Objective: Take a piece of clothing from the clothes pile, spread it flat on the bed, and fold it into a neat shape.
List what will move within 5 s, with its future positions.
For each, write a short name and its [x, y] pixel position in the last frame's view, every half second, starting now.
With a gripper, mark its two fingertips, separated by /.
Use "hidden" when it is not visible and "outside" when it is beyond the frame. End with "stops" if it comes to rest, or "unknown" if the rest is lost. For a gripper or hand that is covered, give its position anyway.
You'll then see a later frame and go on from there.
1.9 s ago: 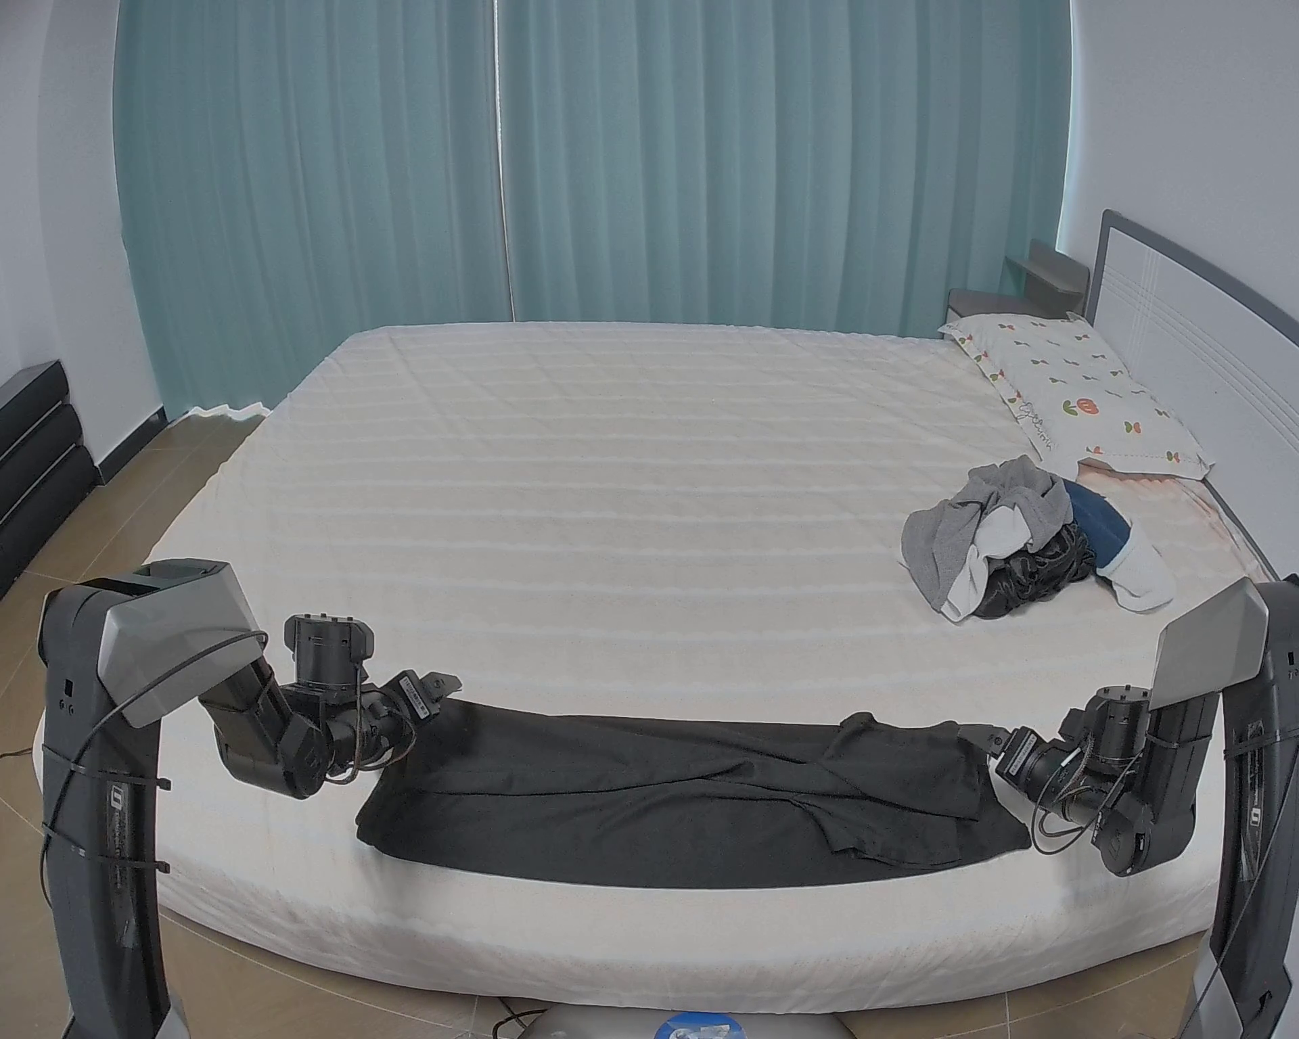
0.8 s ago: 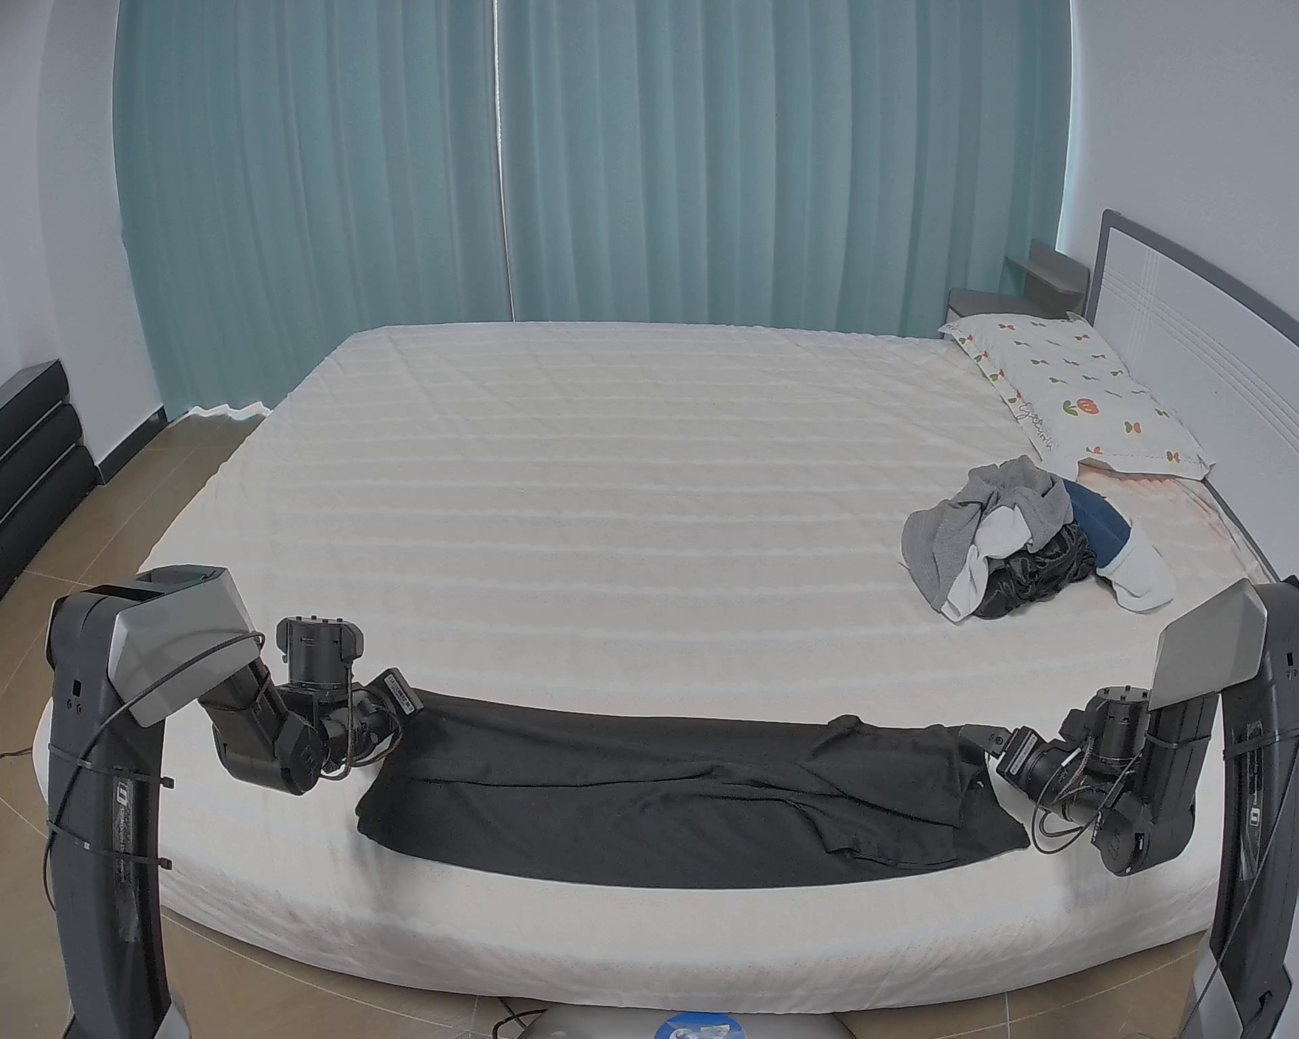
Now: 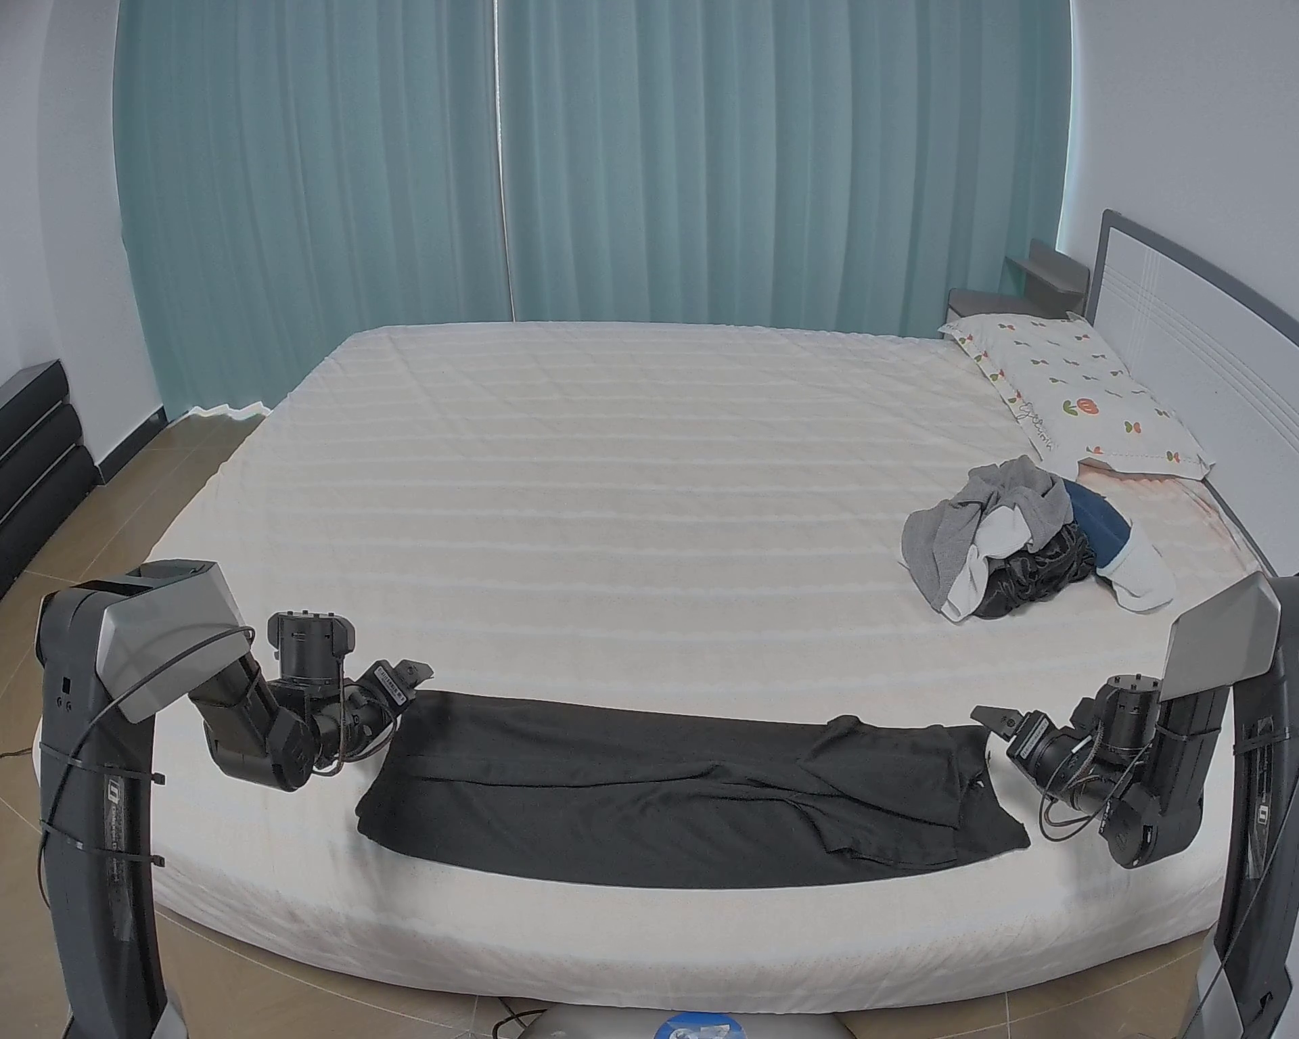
robot's left gripper: [374, 722]/[427, 671] [373, 732]/[424, 680] [373, 732]/[424, 679] [373, 731]/[425, 679] [373, 731]/[425, 679] [373, 732]/[425, 680] [370, 739]/[430, 698] [397, 754]/[466, 726] [392, 759]/[465, 742] [413, 758]/[449, 751] [409, 751]/[415, 750]
robot's right gripper: [980, 707]/[1018, 750] [943, 720]/[985, 762] [940, 735]/[983, 777] [934, 753]/[983, 786] [962, 756]/[965, 758] [973, 743]/[976, 745] [963, 718]/[1008, 754] [992, 703]/[1033, 742] stops

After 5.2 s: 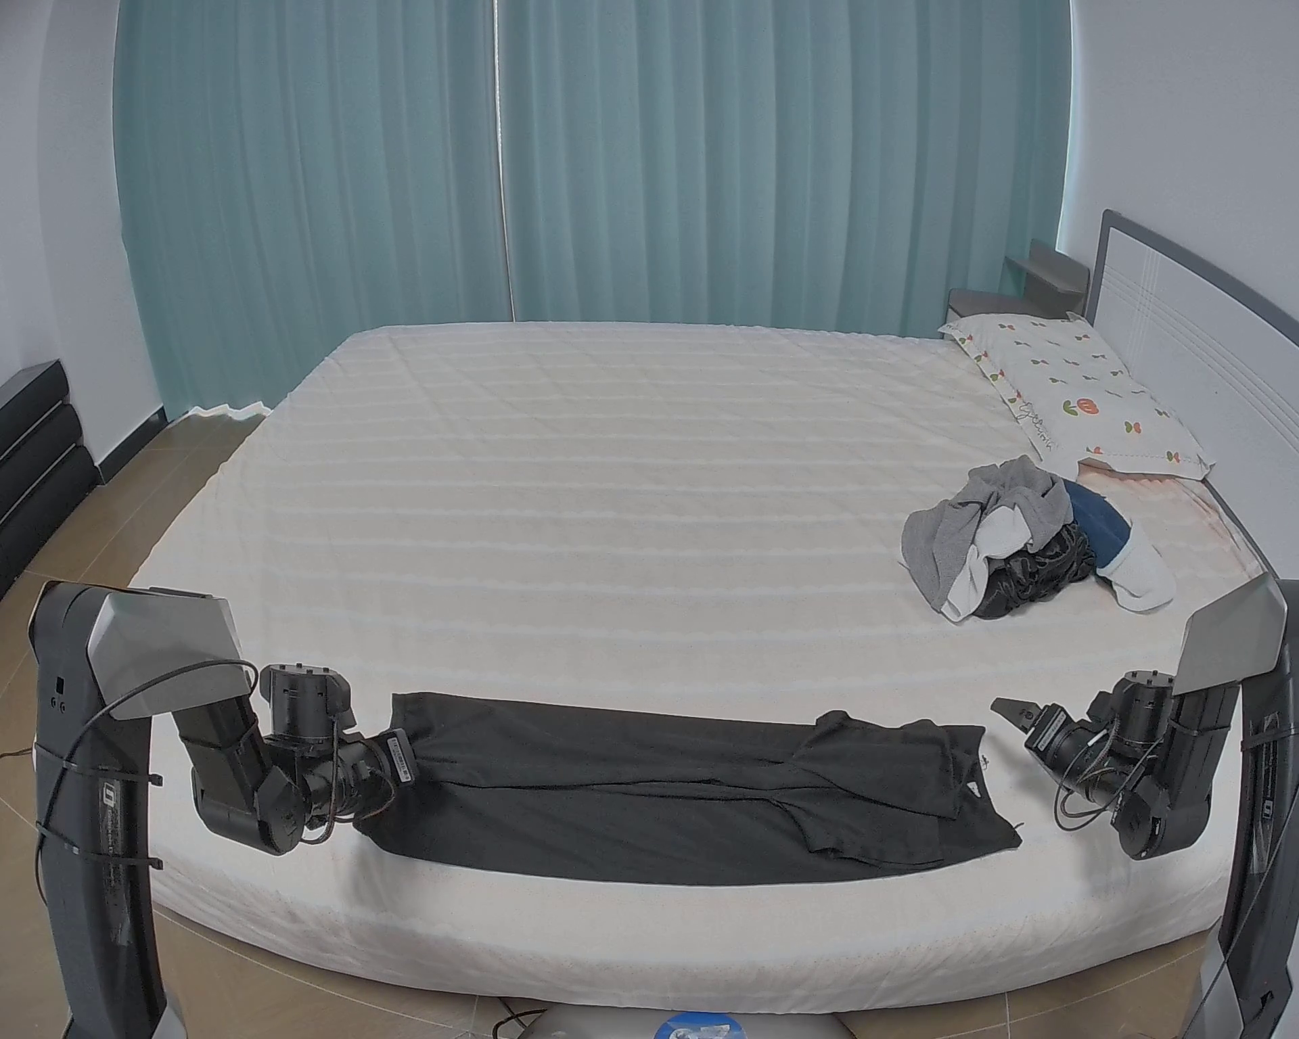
black trousers: [678, 793] [673, 783] [675, 768] [654, 768] [627, 771] [591, 775] [570, 780] [550, 784] [546, 777] [545, 763] [555, 753]
robot's left gripper: [399, 751]/[406, 749] [393, 748]/[400, 746] [410, 716]/[417, 713] [425, 694]/[432, 691] [472, 676]/[480, 672] [580, 657]/[589, 654] [636, 693]/[645, 691] [619, 715]/[677, 694] [560, 746]/[647, 702] [490, 769]/[556, 708] [460, 755]/[507, 680]

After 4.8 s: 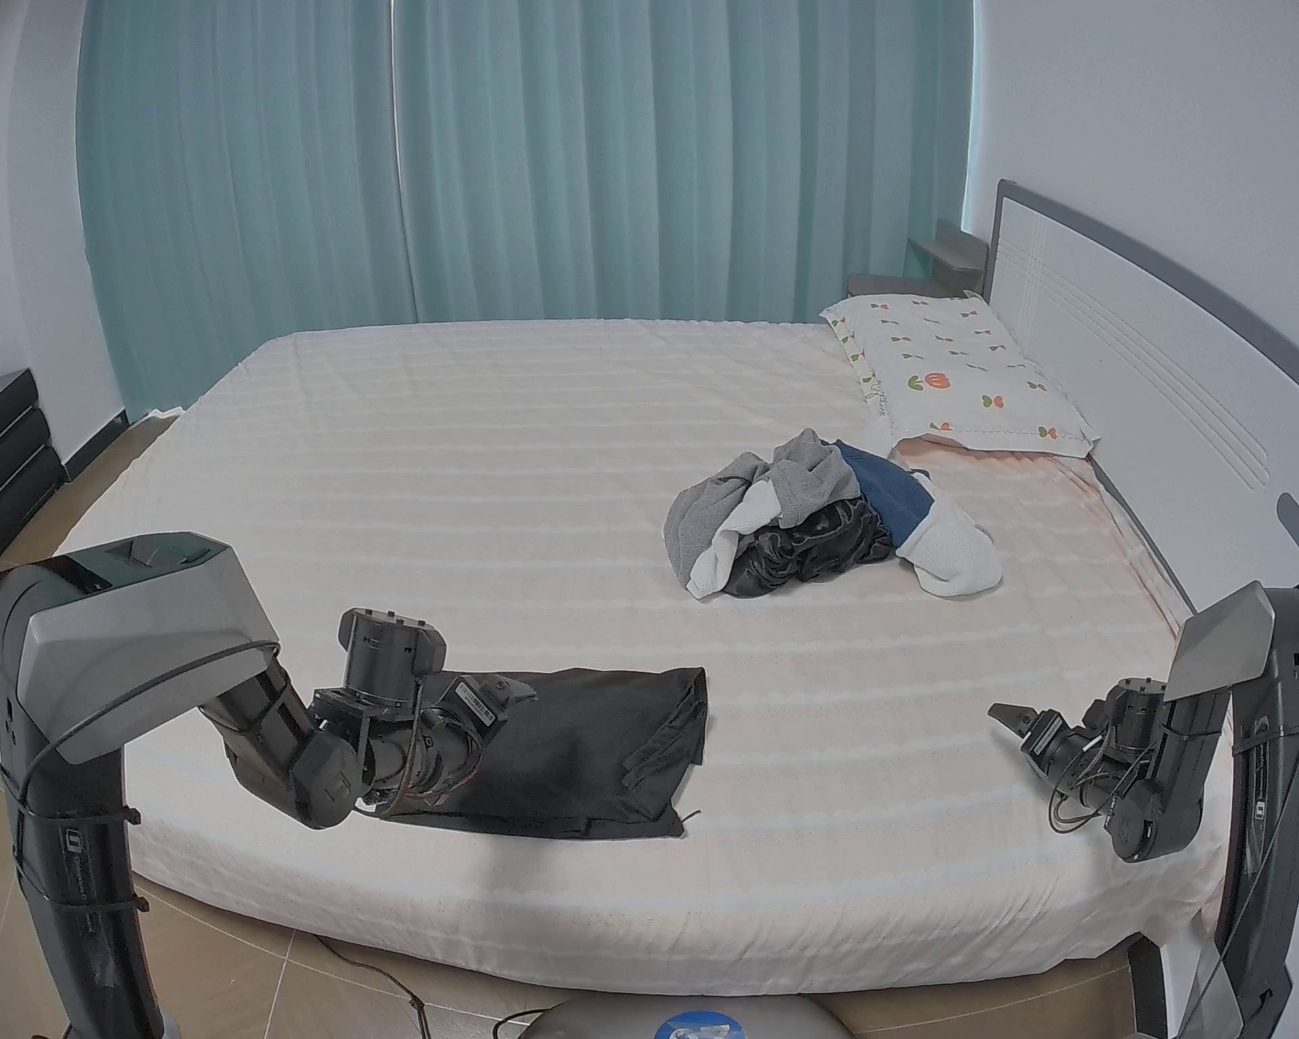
black trousers: [544, 753] [572, 753] [651, 753] [715, 756] [717, 760] [720, 763] [722, 765] stops
robot's left gripper: [472, 763]/[527, 693] [448, 740]/[491, 664] stops
robot's right gripper: [998, 704]/[1032, 749] [953, 713]/[989, 758] [918, 719]/[961, 761] [876, 721]/[924, 759] [863, 738]/[926, 753] [835, 733]/[906, 732] [840, 769]/[919, 753] [899, 791]/[972, 778] [875, 757]/[937, 767] [885, 791]/[893, 792] [894, 804]/[908, 806]

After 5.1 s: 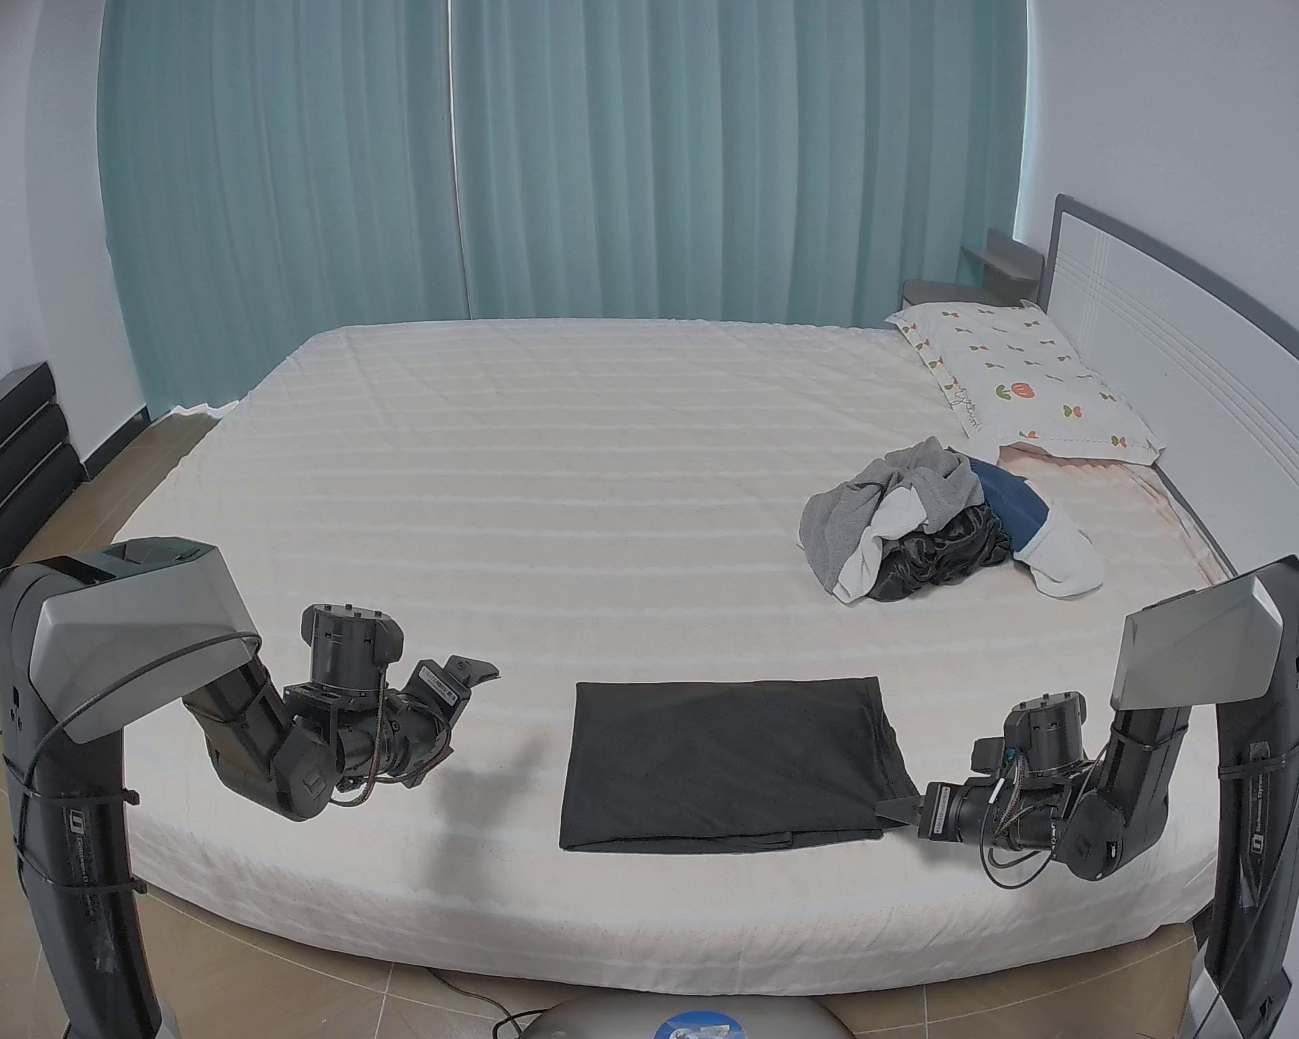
black trousers: [733, 765] [735, 779] [737, 793] [738, 790] [740, 787] [740, 786] [739, 787] [739, 787] [739, 774] [724, 755] [668, 756]
robot's right gripper: [883, 801]/[920, 806] [878, 705]/[930, 738] [845, 686]/[897, 724] [857, 688]/[882, 705] [886, 689]/[889, 691] [892, 688]/[895, 690] [880, 667]/[928, 713] [927, 646]/[962, 701] [924, 655]/[960, 709] stops

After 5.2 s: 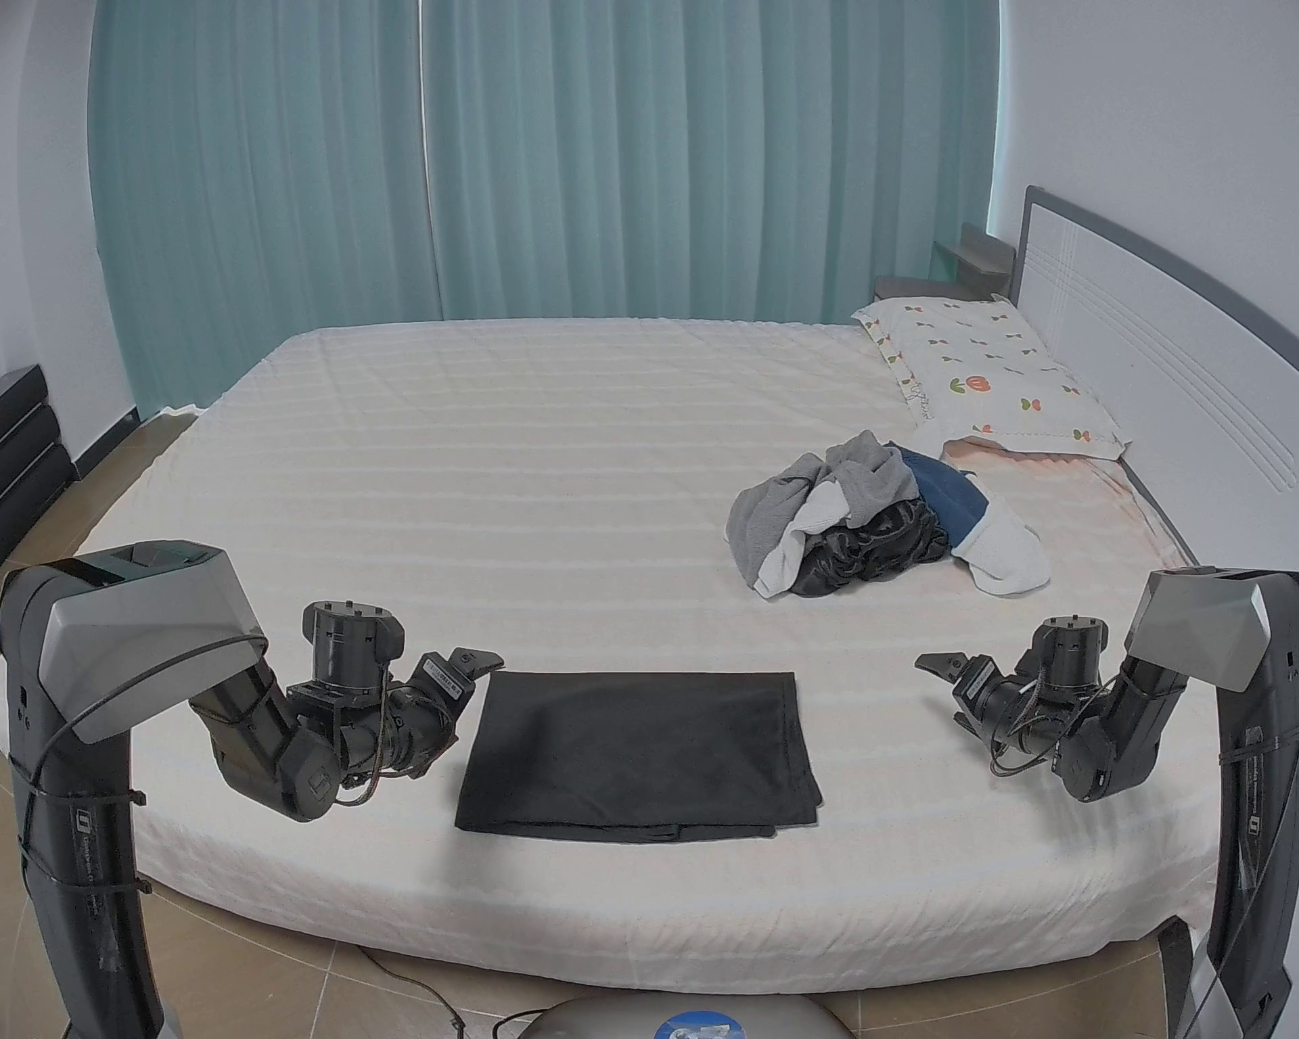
black trousers: [639, 757] [619, 764] [605, 769] stops
robot's left gripper: [454, 733]/[498, 661] [421, 742]/[485, 694] [430, 762]/[498, 721] [453, 755]/[472, 743] [455, 754]/[459, 751] [449, 743]/[453, 740] [447, 746]/[451, 743] stops

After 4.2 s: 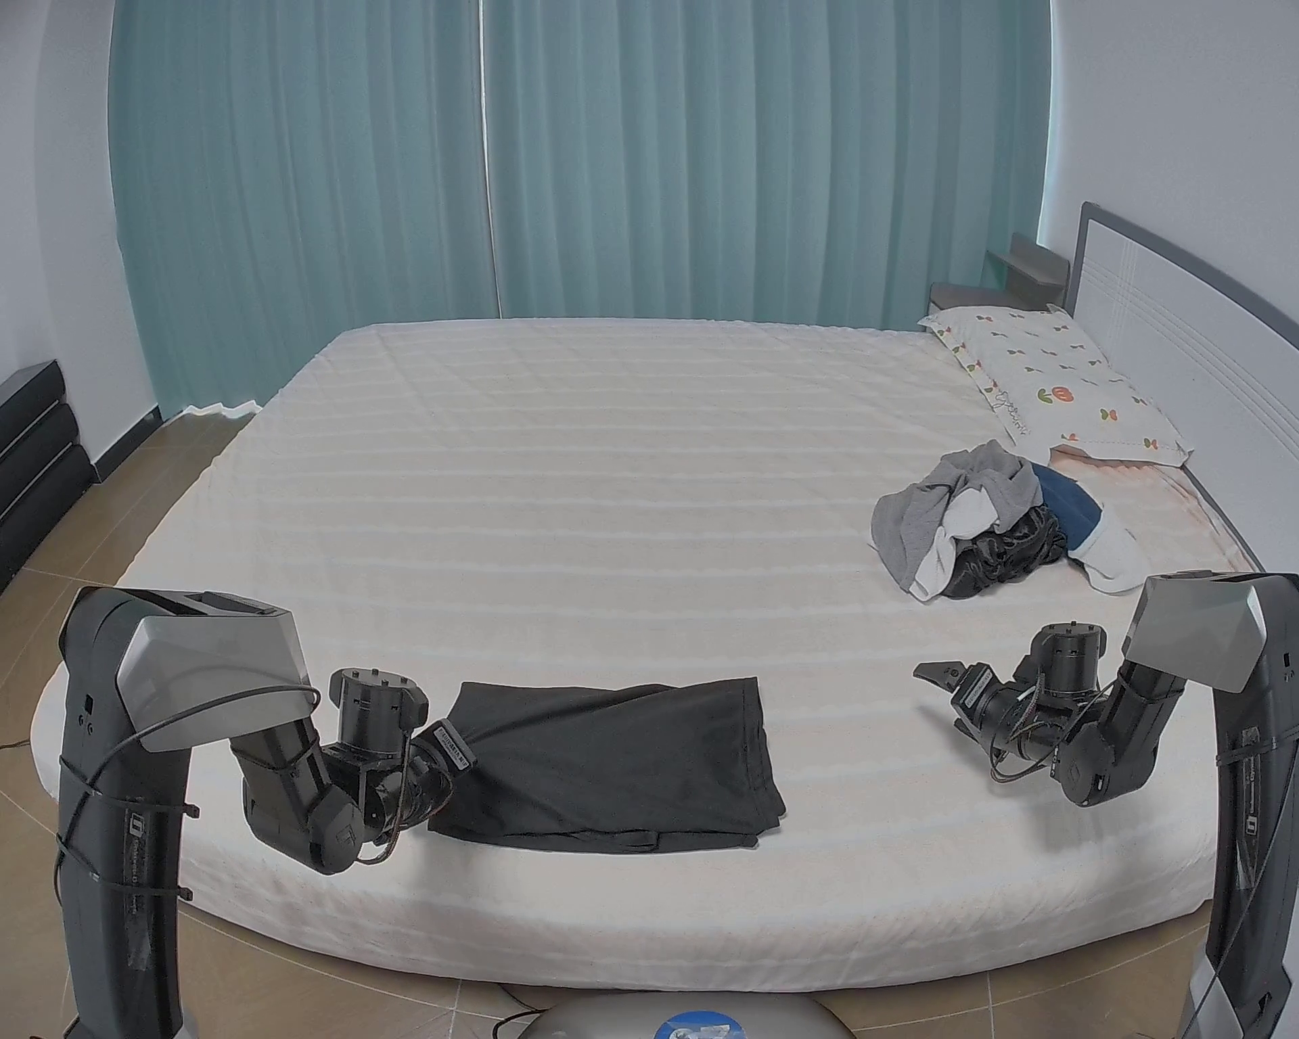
robot's left gripper: [444, 750]/[449, 747] [444, 751]/[449, 748] [446, 755]/[451, 752] [417, 778]/[477, 735] [385, 745]/[442, 688] [334, 671]/[397, 610] [186, 658]/[262, 615] [55, 705]/[126, 700] outside/[68, 809] outside/[40, 809] [33, 851]/[117, 884]
robot's right gripper: [921, 665]/[959, 716] [921, 665]/[959, 716] [921, 665]/[959, 716] [920, 665]/[959, 716] [922, 665]/[960, 716] [966, 634]/[1012, 683] [1061, 640]/[1119, 664] [1143, 750]/[1204, 734] [1163, 923]/[1234, 863] [1230, 852]/outside [1230, 854]/outside

